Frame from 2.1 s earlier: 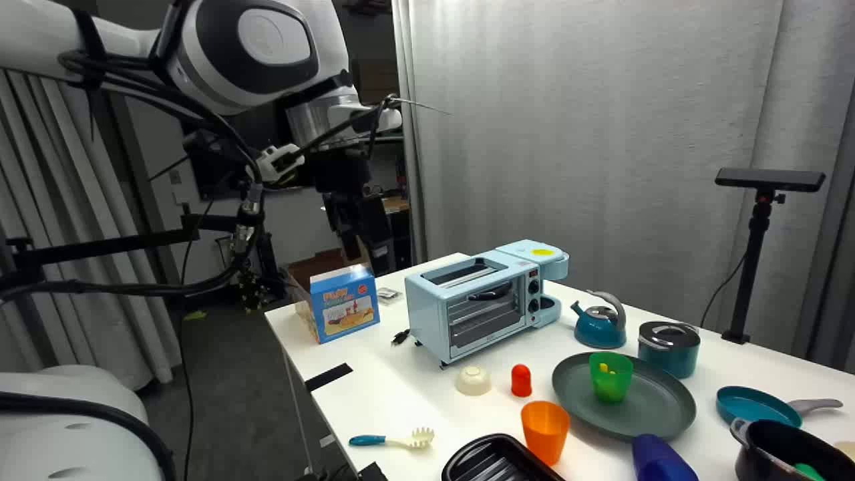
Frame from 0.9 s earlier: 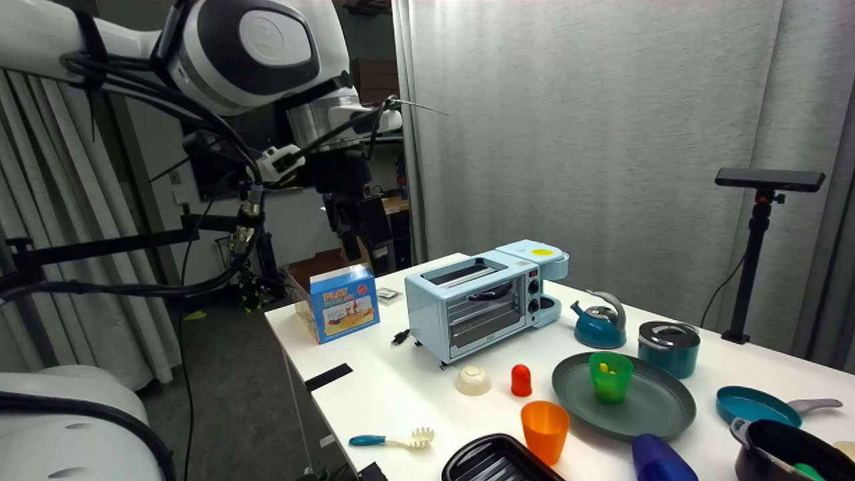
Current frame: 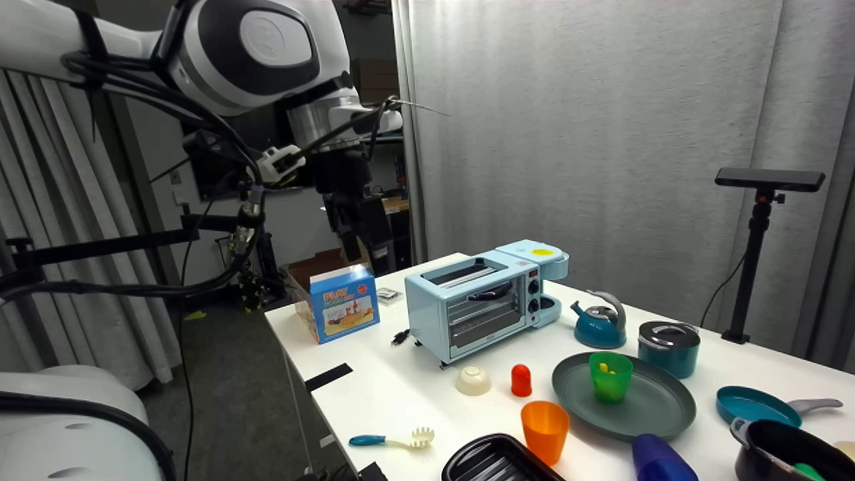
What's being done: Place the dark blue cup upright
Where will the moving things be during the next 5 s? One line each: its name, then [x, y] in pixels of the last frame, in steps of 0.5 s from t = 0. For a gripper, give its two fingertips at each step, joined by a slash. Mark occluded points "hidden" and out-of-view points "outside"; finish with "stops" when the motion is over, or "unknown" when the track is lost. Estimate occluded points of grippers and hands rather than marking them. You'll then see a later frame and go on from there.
gripper: [384, 271]/[358, 259] [388, 285]/[363, 272] [411, 318]/[387, 296] [455, 357]/[430, 325] [471, 374]/[446, 340] [471, 378]/[446, 343] [516, 400]/[485, 362] [567, 416]/[532, 373] [589, 435]/[554, 390] [617, 437]/[580, 393] [625, 434]/[588, 391]

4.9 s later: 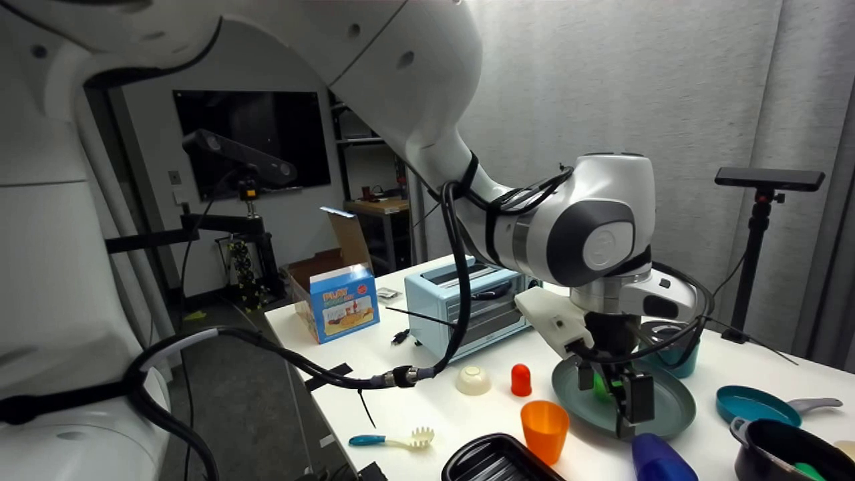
gripper: [625, 434]/[588, 391] [625, 434]/[588, 391] [646, 452]/[608, 404] [675, 460]/[637, 408] [682, 469]/[650, 415] [680, 470]/[659, 414] [673, 471]/[662, 414] [656, 459]/[650, 409] [655, 448]/[652, 429] [659, 458]/[657, 455] [637, 441]/[635, 439]

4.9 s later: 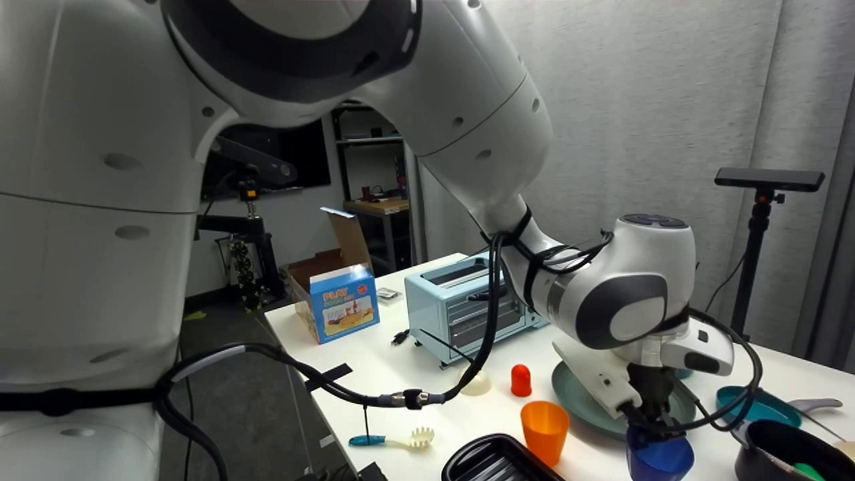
dark blue cup: [659, 457] [636, 422] [622, 428] [610, 445] [606, 457] [606, 463] [605, 467] [603, 470] [600, 466] [617, 473] [610, 464]
gripper: [639, 447]/[637, 445] [617, 410]/[615, 408] [603, 417]/[601, 415] [593, 433]/[591, 431] [585, 446]/[583, 444] [589, 446]/[587, 444] [584, 455]/[582, 453] [584, 457]/[582, 455] [591, 467]/[573, 449] [605, 474]/[565, 434] [614, 466]/[573, 426]

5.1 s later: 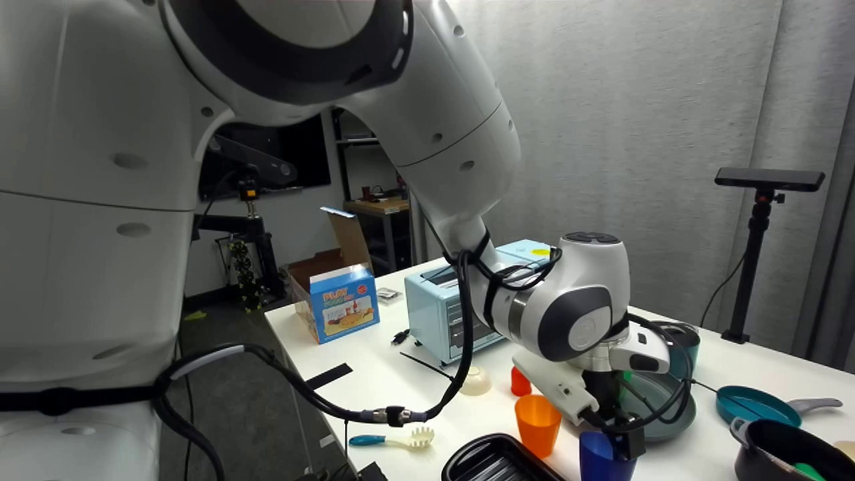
dark blue cup: [608, 461] [615, 465] [624, 469] [631, 472] [631, 472] [653, 460] [655, 450] [656, 439] [655, 453] [653, 474] [636, 477]
gripper: [618, 463]/[577, 423] [630, 455]/[590, 415] [635, 460]/[597, 421] [630, 458]/[614, 441] [629, 446]/[626, 444] [649, 432]/[646, 430] [659, 415]/[656, 412] [651, 407]/[649, 405] [647, 419]/[645, 417] [647, 448]/[645, 445] [640, 457]/[633, 446]

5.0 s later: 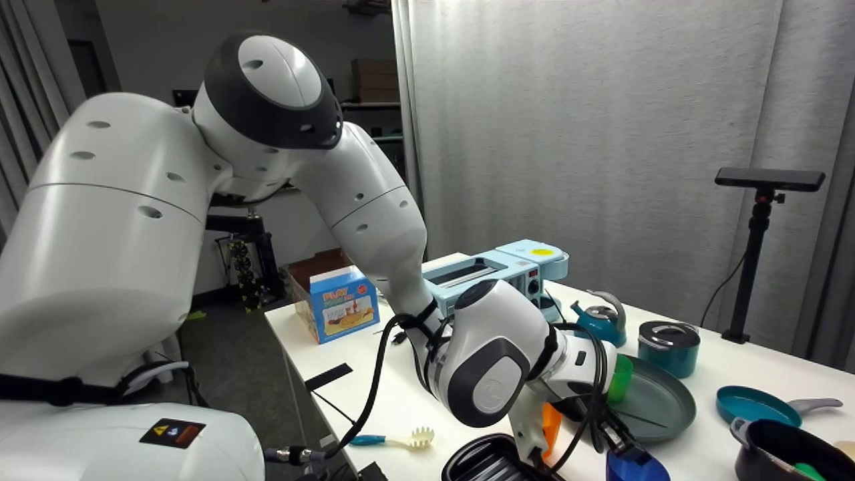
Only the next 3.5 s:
gripper: [640, 457]/[633, 446] [648, 467]/[622, 432] [641, 448]/[608, 407] [643, 421]/[604, 385] [622, 364]/[581, 331] [611, 347]/[568, 314] [605, 363]/[562, 328] [607, 381]/[564, 341]

